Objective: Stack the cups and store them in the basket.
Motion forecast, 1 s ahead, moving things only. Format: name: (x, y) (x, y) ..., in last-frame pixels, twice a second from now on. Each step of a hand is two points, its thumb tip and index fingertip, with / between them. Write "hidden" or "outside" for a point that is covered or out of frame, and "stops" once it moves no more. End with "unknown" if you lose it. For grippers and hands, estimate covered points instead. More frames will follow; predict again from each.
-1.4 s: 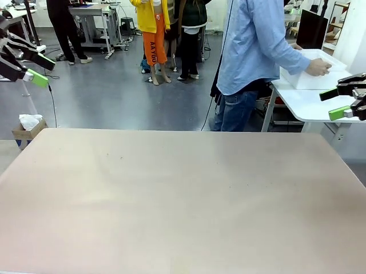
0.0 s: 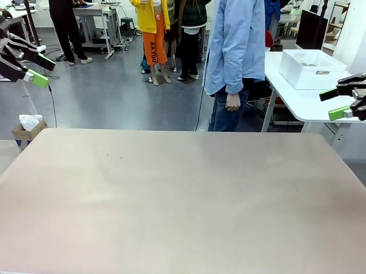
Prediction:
hand on the right: (239, 107)/(236, 110) (235, 102)/(233, 104) (221, 106)/(217, 108)

